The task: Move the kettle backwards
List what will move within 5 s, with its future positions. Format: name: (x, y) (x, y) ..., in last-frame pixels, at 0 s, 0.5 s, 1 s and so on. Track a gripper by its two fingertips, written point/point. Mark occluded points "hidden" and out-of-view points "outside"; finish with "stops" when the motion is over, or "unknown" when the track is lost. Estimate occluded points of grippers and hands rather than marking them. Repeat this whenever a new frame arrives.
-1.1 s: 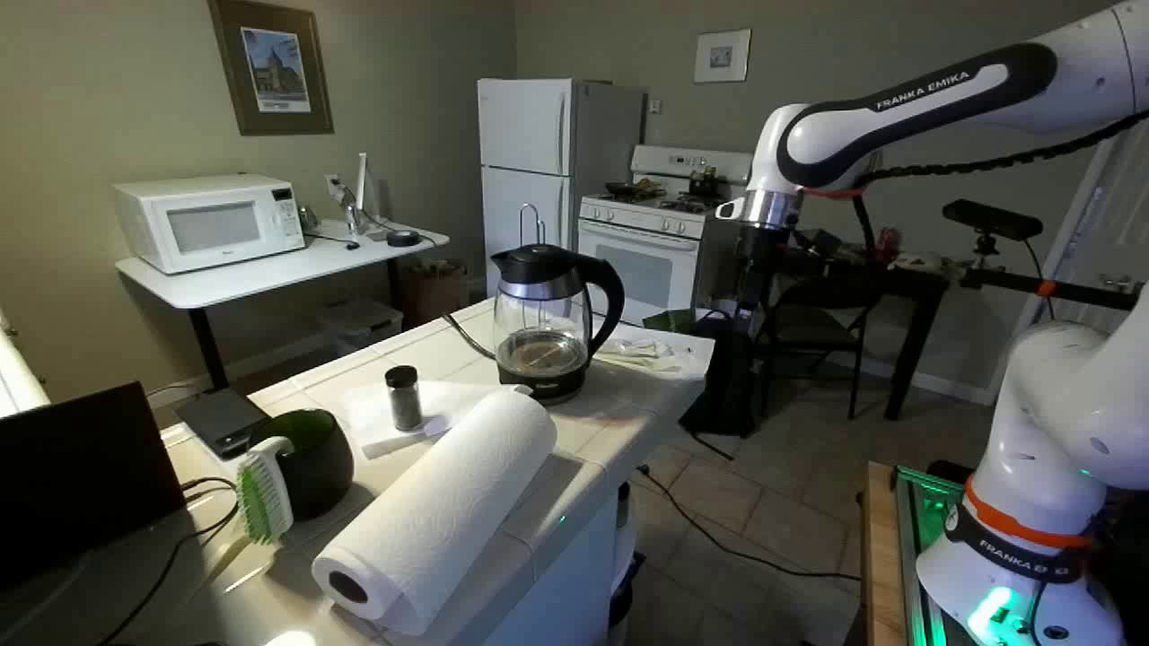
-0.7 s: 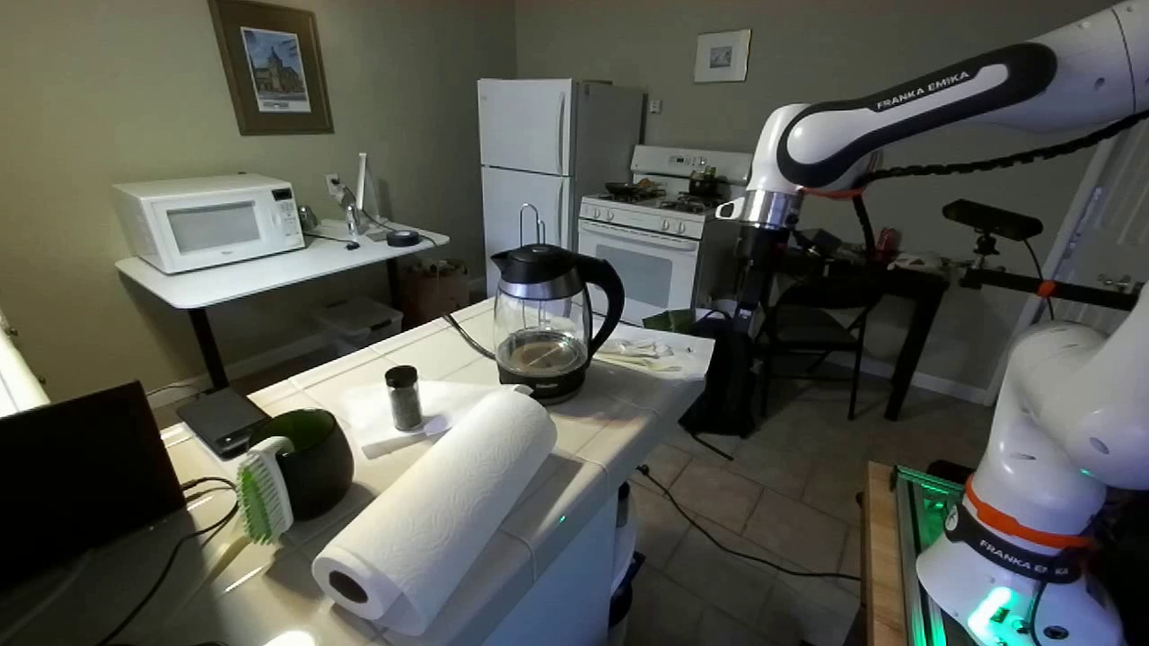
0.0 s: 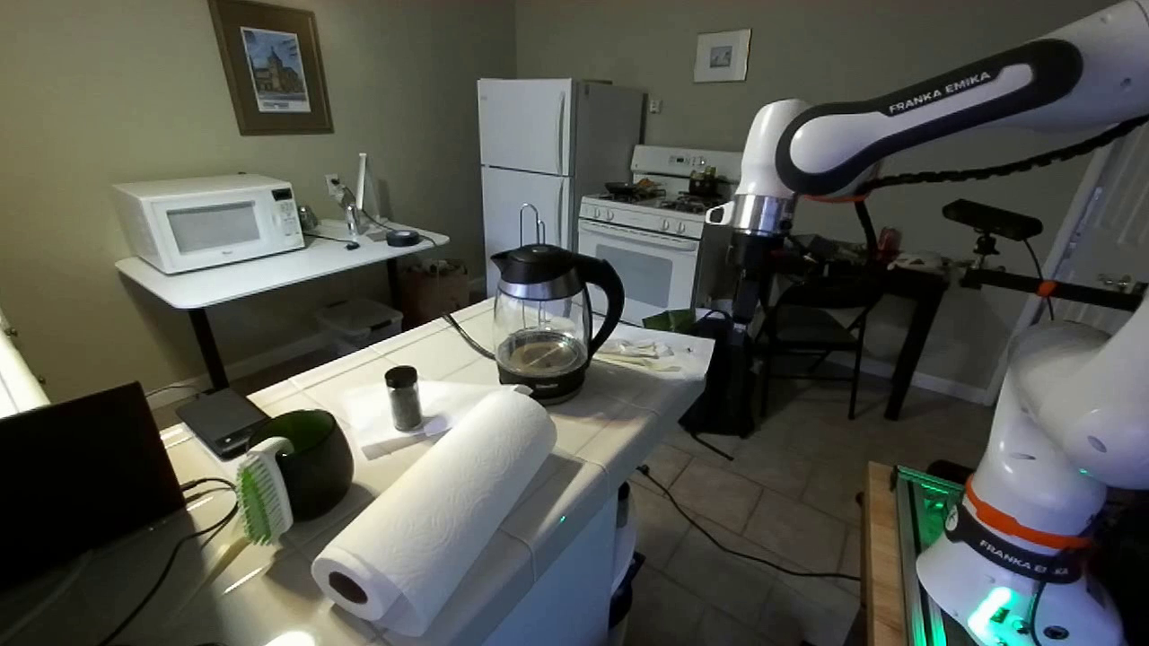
gripper: (734, 334)/(735, 346) (703, 368)/(699, 396) (668, 374)/(651, 402) (644, 372)/(619, 395) (641, 371)/(616, 394) (626, 371)/(600, 393) (609, 376)/(583, 399) (599, 376)/(570, 399) (584, 383)/(556, 405) (582, 382)/(555, 404) (568, 381)/(537, 401)

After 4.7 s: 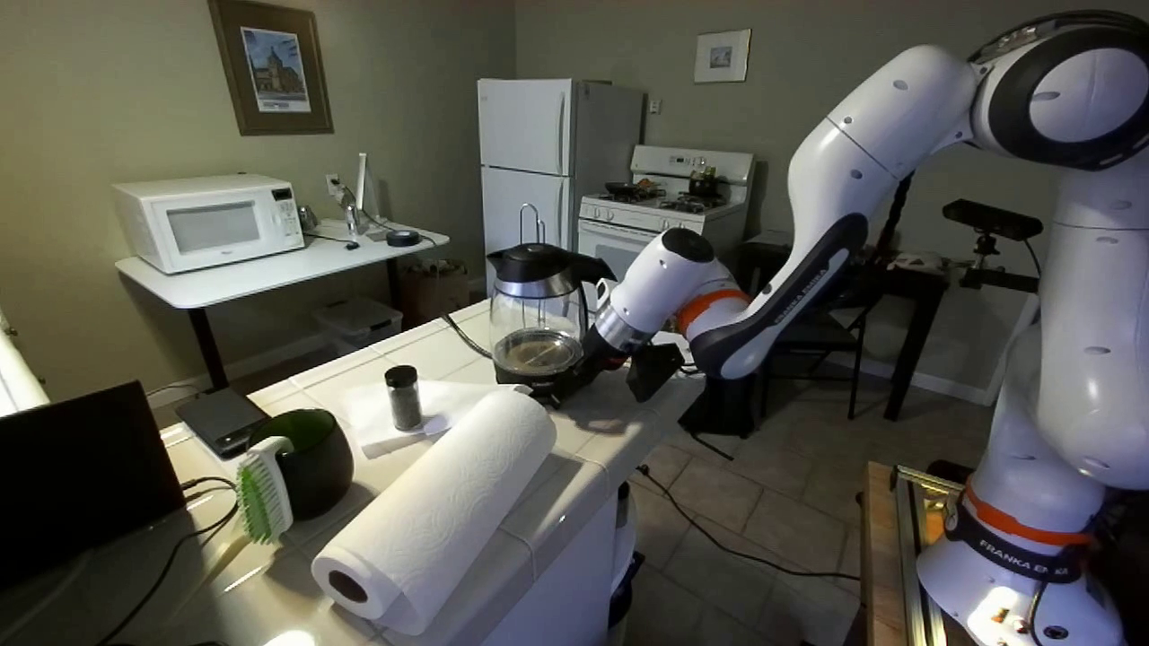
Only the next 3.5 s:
glass electric kettle with black handle: (544, 321) (521, 319) (493, 314) (480, 313) stops
gripper: (580, 381)/(552, 403) (560, 380)/(528, 399) (532, 372)/(496, 389) (514, 370)/(475, 386) (513, 375)/(475, 391) (523, 378)/(483, 395) (557, 366)/(517, 382) (618, 368)/(585, 390)

